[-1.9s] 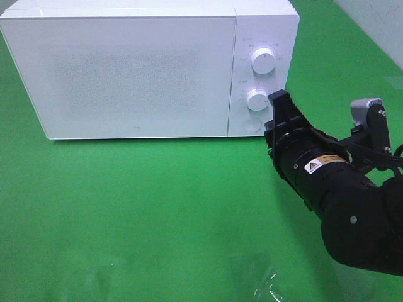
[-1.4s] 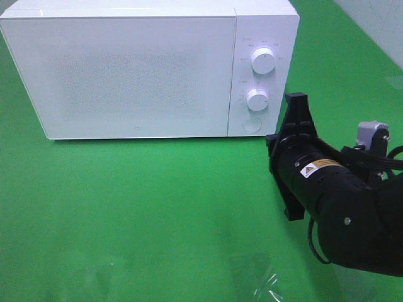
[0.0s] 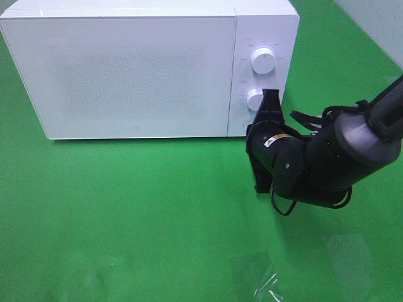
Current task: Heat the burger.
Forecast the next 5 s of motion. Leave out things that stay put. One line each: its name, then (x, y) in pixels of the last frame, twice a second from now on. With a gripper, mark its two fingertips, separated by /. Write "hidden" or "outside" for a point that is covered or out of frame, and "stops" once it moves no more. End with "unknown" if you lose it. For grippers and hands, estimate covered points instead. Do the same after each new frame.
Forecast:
white microwave door: (126, 77) (126, 77) (126, 77) (126, 77) (126, 77) (126, 79) (111, 101) (78, 133) (56, 146) stops
right gripper: (253, 130)/(253, 135) (254, 124)/(254, 129) (257, 122)/(257, 127) (255, 122)/(255, 127) (254, 123)/(254, 128) (252, 122)/(252, 127) (251, 122)/(251, 127) (251, 122)/(251, 127) (251, 122)/(251, 127) (251, 126)/(251, 131) (249, 135)/(250, 140)

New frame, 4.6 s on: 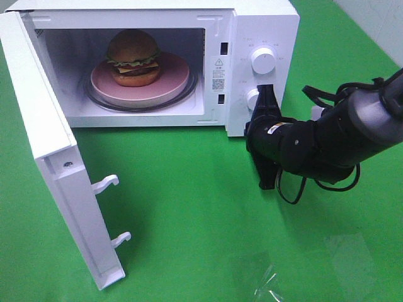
right gripper: (251, 127)/(251, 132) (248, 137)/(250, 142) (250, 147)/(246, 151) (262, 160)/(255, 164) (268, 163)/(261, 171) (266, 135)/(258, 157) (240, 114)/(232, 144) (208, 100)/(203, 134) (187, 90)/(184, 127) (171, 82)/(169, 121) (160, 81)/(157, 118)

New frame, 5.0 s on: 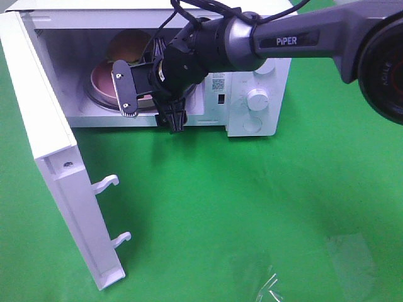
pink plate: (140, 79) (140, 79) (140, 79) (140, 79) (141, 79) (145, 79) (149, 79) (150, 82) (147, 89) (144, 99) (148, 111)
burger: (133, 58) (133, 58) (133, 58) (133, 58) (134, 58) (138, 58) (141, 59) (142, 62) (137, 68) (132, 77) (134, 89)
right gripper: (160, 81)/(157, 118) (153, 82)/(151, 120) (152, 84)/(150, 121) (151, 88)/(150, 120) (152, 92)/(151, 116) (155, 92)/(154, 111) (157, 93)/(157, 105) (158, 95)/(159, 104) (158, 101)/(159, 110) (158, 110)/(160, 119) (166, 122)/(168, 130)

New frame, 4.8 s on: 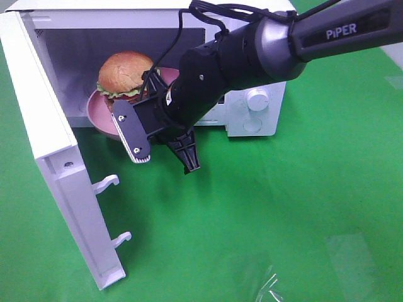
pink plate: (142, 105) (157, 120) (183, 130) (212, 144) (237, 153) (279, 159) (334, 164) (381, 163) (401, 162) (402, 167) hidden
burger: (128, 83) (142, 99) (167, 106) (195, 118) (218, 123) (260, 125) (319, 130) (376, 132) (401, 127) hidden hidden
right gripper: (159, 116)/(161, 125) (176, 130)/(179, 139) (205, 142)/(208, 151) (242, 157)/(245, 167) (273, 167)/(275, 178) (319, 173)/(321, 184) (371, 176)/(372, 187) (400, 175)/(399, 186) (402, 173)/(402, 184) outside outside

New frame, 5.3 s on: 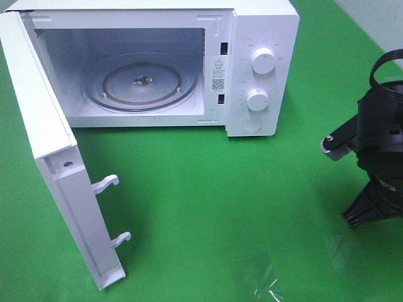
right gripper: outside outside (394, 204)/(392, 217) (384, 199)/(375, 212) (376, 191)/(357, 202) (394, 186)/(375, 192) outside outside outside outside outside

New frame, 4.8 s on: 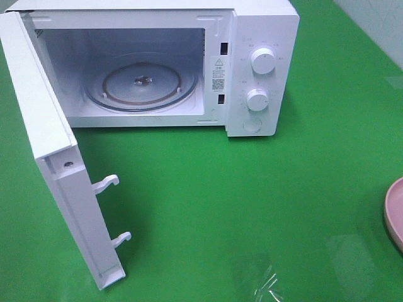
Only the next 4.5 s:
white microwave door: (55, 147) (55, 147) (55, 147) (55, 147) (55, 147) (55, 147) (55, 147) (55, 147) (89, 124) (117, 105)

